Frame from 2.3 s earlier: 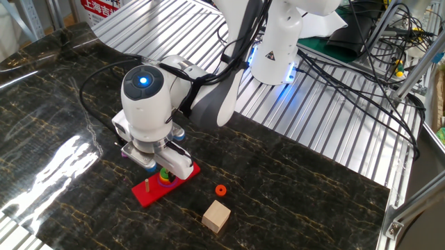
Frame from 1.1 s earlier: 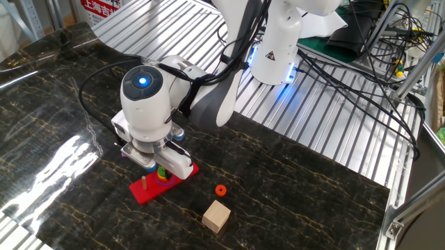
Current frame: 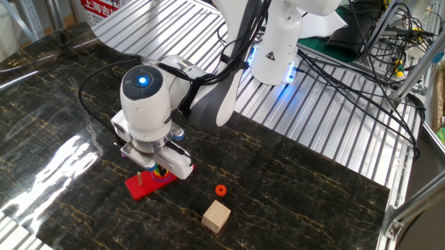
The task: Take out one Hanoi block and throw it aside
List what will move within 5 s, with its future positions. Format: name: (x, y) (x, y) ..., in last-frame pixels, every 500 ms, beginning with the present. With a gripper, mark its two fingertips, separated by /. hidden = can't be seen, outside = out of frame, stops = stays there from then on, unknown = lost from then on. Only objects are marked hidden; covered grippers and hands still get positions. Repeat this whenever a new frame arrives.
green ring: (161, 169) (161, 169) (161, 168) (161, 167) (160, 164) (159, 162) (163, 163) (166, 167) (166, 183) (172, 188) (177, 194)
gripper: (156, 168)/(162, 173) (156, 167)/(162, 172) (156, 167)/(162, 172) (155, 166)/(162, 171) (155, 164)/(162, 169) (155, 161)/(162, 166) (157, 162)/(164, 167) (161, 171)/(167, 176) (162, 183)/(169, 188) (169, 190)/(176, 196) (171, 196)/(178, 201)

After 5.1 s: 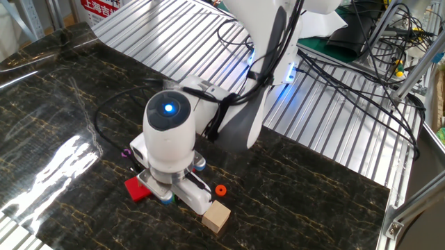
green ring: (178, 195) (181, 198) (183, 200) (183, 199) (184, 199) stops
gripper: (171, 196)/(178, 201) (177, 197)/(183, 203) (178, 196)/(185, 201) (179, 196)/(185, 201) (179, 196)/(185, 201) (179, 196)/(185, 201) (179, 196)/(185, 201) (171, 188)/(194, 209) (172, 179)/(197, 200) (169, 160)/(196, 180) (162, 142)/(190, 161)

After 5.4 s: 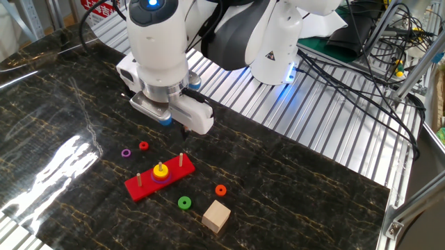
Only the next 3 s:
gripper: (162, 142)/(190, 161) (162, 142)/(190, 161) (167, 136)/(181, 146) (172, 134)/(172, 134) (169, 144)/(169, 144) (173, 140)/(173, 140) (171, 131)/(171, 131)

